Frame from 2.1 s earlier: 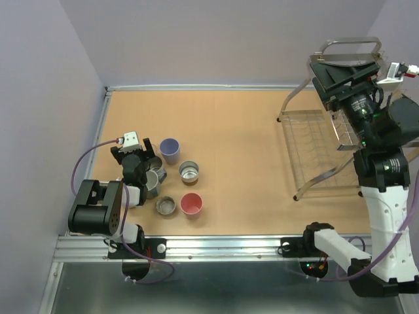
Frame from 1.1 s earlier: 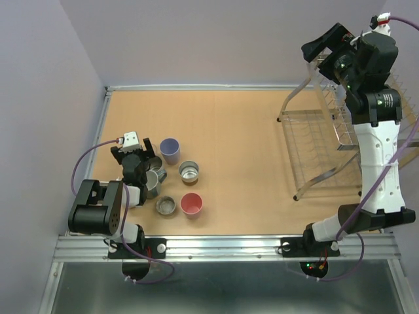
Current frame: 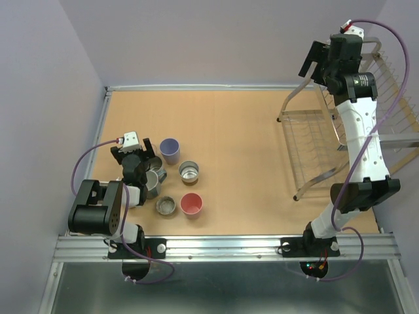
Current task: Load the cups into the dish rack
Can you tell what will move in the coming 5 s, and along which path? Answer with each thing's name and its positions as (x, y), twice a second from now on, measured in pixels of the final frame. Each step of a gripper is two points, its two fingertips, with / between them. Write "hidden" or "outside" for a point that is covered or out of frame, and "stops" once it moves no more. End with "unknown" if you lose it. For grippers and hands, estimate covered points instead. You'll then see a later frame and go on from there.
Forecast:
two-tier metal dish rack: (347, 123) (340, 126) (334, 125) (319, 121) (285, 113) (265, 108) (261, 107) stops
lavender plastic cup: (170, 150) (170, 150) (170, 150) (170, 150) (170, 150) (170, 150) (170, 150) (170, 150) (170, 150) (170, 118) (170, 85)
robot's left gripper: (124, 146)/(144, 141) (124, 146)/(144, 141) (120, 141)/(141, 135) (111, 129)/(132, 120) (118, 124)/(139, 116) (119, 132)/(136, 125) (125, 116)/(145, 109) (152, 135)/(167, 130) (156, 148)/(167, 144) (164, 148)/(164, 148) (153, 93)/(153, 93)
robot's right gripper: (307, 69)/(333, 78) (308, 82)/(319, 85) (305, 82)/(316, 85) (282, 79)/(292, 81) (226, 83)/(235, 82) (216, 83)/(225, 80) (214, 70)/(235, 65) (272, 60)/(300, 66) (297, 50)/(325, 56) (288, 55)/(316, 58) (246, 30)/(263, 32)

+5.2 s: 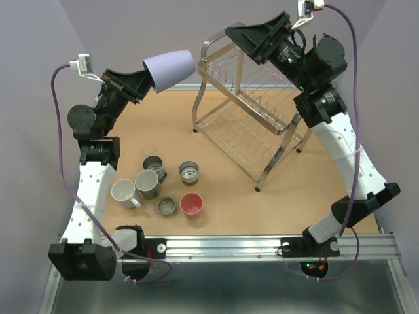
lavender plastic cup: (170, 70) (191, 43) (218, 22) (225, 21) (222, 30) (235, 31) (250, 29) (244, 44) (242, 51) stops
robot's left gripper: (157, 67)/(157, 67) (175, 40)/(175, 40) (204, 19)/(204, 19) (209, 23)/(209, 23) (214, 26)/(215, 26) (188, 57)/(206, 52) (159, 92)/(181, 87) (153, 118)/(176, 114) (152, 126)/(174, 123) (156, 135)/(177, 133) (171, 146)/(184, 146)
robot's right gripper: (227, 30)/(232, 36) (215, 24)/(209, 36) outside/(229, 13) (244, 7)/(224, 20) (235, 12)/(223, 22) (232, 23)/(234, 30) (254, 9)/(268, 16) (229, 46)/(248, 45) (231, 46)/(256, 44) (235, 45)/(260, 43) (286, 20)/(318, 25)

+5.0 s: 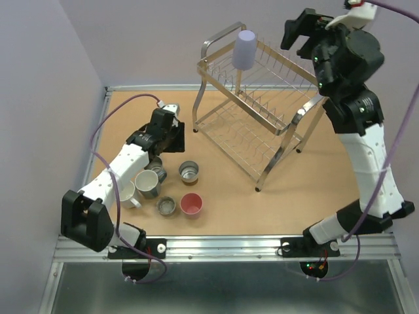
cream steel-lined cup with brown band: (189, 173) (189, 173) (182, 136) (173, 95) (180, 68) (196, 53) (207, 49) (214, 52) (213, 52) (238, 39) (263, 44)
robot's left gripper: (171, 146)/(184, 147) (177, 161)/(189, 163) (183, 169)/(183, 169) (159, 98)/(159, 98) (168, 58)/(168, 58) (189, 51)/(189, 51) (200, 46)/(200, 46) (209, 48)/(209, 48) (203, 52)/(207, 53) (169, 69)/(188, 70) (155, 102)/(176, 102)
robot's right gripper: (286, 20)/(319, 25) (304, 42)/(336, 49) (304, 47)/(335, 54) (294, 33)/(320, 38) (237, 34)/(237, 44) (234, 33)/(225, 40) (222, 38)/(218, 46) (217, 35)/(212, 45) (215, 30)/(210, 38) (236, 19)/(240, 28) (264, 18)/(282, 25)

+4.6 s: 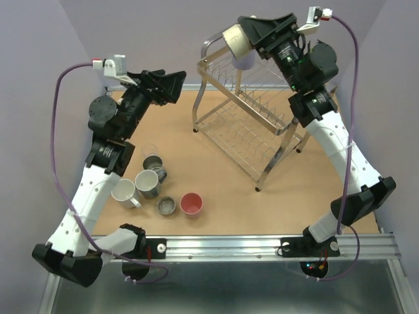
cream steel-lined cup with brown band: (242, 37) (266, 44) (267, 52) (267, 60) (268, 66) stops
white steel-lined cup with brown band: (153, 166) (153, 166) (153, 166) (153, 166) (153, 166) (153, 166) (153, 166) (157, 159) (161, 151) (167, 104) (182, 44)
robot's left gripper: (166, 70)/(185, 71) (155, 105)/(177, 105) (158, 120)/(178, 120) (157, 126)/(177, 126) (156, 126)/(176, 125) (156, 132)/(176, 132) (155, 152)/(174, 149) (158, 164)/(173, 161) (168, 164)/(168, 164) (173, 90)/(173, 90) (181, 42)/(181, 42)
robot's right gripper: (241, 17)/(246, 26) (262, 23)/(281, 29) (258, 52)/(278, 54) (264, 53)/(284, 56) (262, 46)/(289, 51) (272, 36)/(301, 41) (317, 22)/(347, 28) (289, 52)/(316, 56) (291, 53)/(319, 56) (268, 37)/(290, 38) (225, 28)/(237, 31)

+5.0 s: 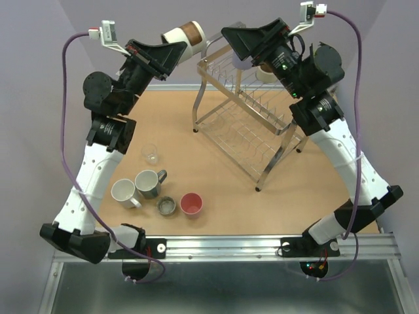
cream steel-lined cup with brown band: (269, 65) (269, 65) hidden hidden hidden (269, 65) (269, 65) (268, 65) (266, 63) (263, 61) (261, 60)
white steel-lined cup with brown band: (184, 43) (194, 38) (194, 40) (194, 42) (222, 50) (265, 58) (288, 70) (289, 78) (285, 76) stops
robot's left gripper: (184, 41)/(184, 41) (191, 37)/(191, 37) (190, 39)/(190, 39) (194, 43)/(194, 43) (191, 65)/(200, 69) (171, 95)/(186, 98) (171, 114)/(188, 116) (169, 116)/(187, 118) (169, 119)/(187, 121) stops
robot's right gripper: (222, 30)/(233, 32) (203, 31)/(215, 34) (194, 17)/(204, 22) (190, 15)/(195, 20) (218, 13)/(227, 19) (280, 16)/(301, 24) (286, 48)/(308, 55) (290, 62)/(310, 70) (286, 57)/(306, 64) (281, 54)/(306, 62) (284, 54)/(311, 63)

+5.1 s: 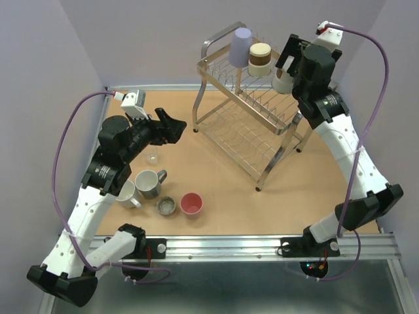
small clear glass: (150, 153) (150, 153) (150, 153) (150, 153) (156, 152) (169, 110) (182, 49) (192, 42) (198, 44) (204, 46) (209, 44)
robot's left gripper: (165, 123)/(185, 123) (162, 145)/(182, 142) (151, 150)/(171, 147) (153, 150)/(170, 147) (162, 147)/(162, 147) (172, 98)/(172, 98) (174, 44)/(174, 44) (187, 39)/(187, 39) (192, 42)/(192, 42) (197, 45)/(197, 45) (201, 54)/(203, 51)
robot's right gripper: (290, 50)/(317, 60) (309, 36)/(336, 49) (304, 49)/(329, 62) (302, 51)/(327, 63) (298, 50)/(324, 61) (280, 31)/(302, 38) (247, 31)/(251, 39) (211, 35)/(215, 41) (200, 27)/(205, 34) (200, 22)/(201, 27) (211, 19)/(214, 24)

